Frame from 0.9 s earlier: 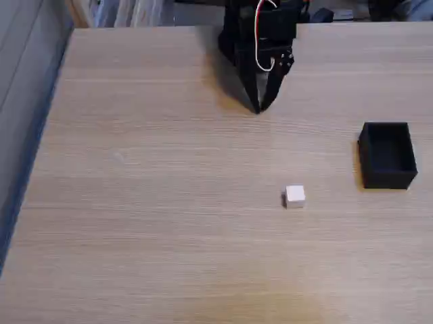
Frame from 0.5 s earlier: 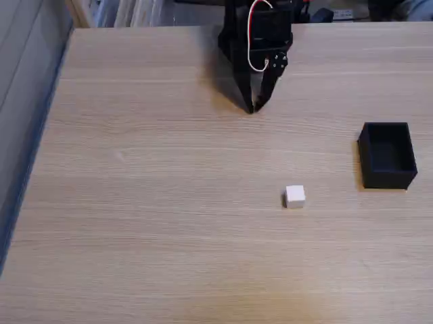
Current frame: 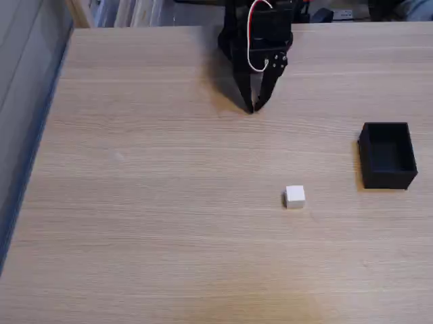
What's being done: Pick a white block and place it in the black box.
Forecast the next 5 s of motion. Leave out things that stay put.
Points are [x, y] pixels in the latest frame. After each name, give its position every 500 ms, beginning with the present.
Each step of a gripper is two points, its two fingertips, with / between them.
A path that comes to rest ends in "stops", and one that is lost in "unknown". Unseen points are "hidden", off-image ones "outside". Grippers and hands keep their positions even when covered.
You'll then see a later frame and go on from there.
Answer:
gripper: [255, 110]/[255, 110] [254, 110]/[254, 110] [253, 111]/[253, 111] [260, 104]/[260, 104] [270, 108]/[294, 107] [268, 135]/[303, 135] [274, 156]/[308, 156] [283, 179]/[317, 179] [280, 197]/[315, 198] [281, 196]/[309, 197] [282, 201]/[304, 202]

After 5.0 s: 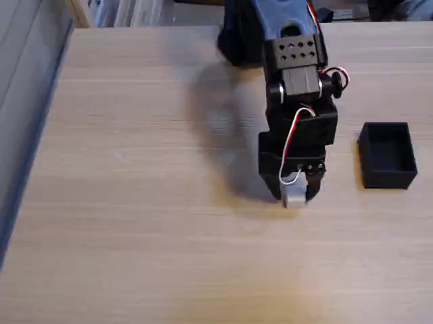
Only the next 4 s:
white block: [295, 196] [289, 181] [283, 165] [306, 98] [370, 92] [381, 123] [388, 156] stops
gripper: [282, 201]/[305, 202] [282, 198]/[295, 198] [274, 174]/[287, 173] [293, 104]/[305, 100] [358, 98]/[369, 92] [395, 119]/[406, 113] [400, 127]/[415, 119] [339, 118]/[339, 118] [263, 120]/[263, 120]

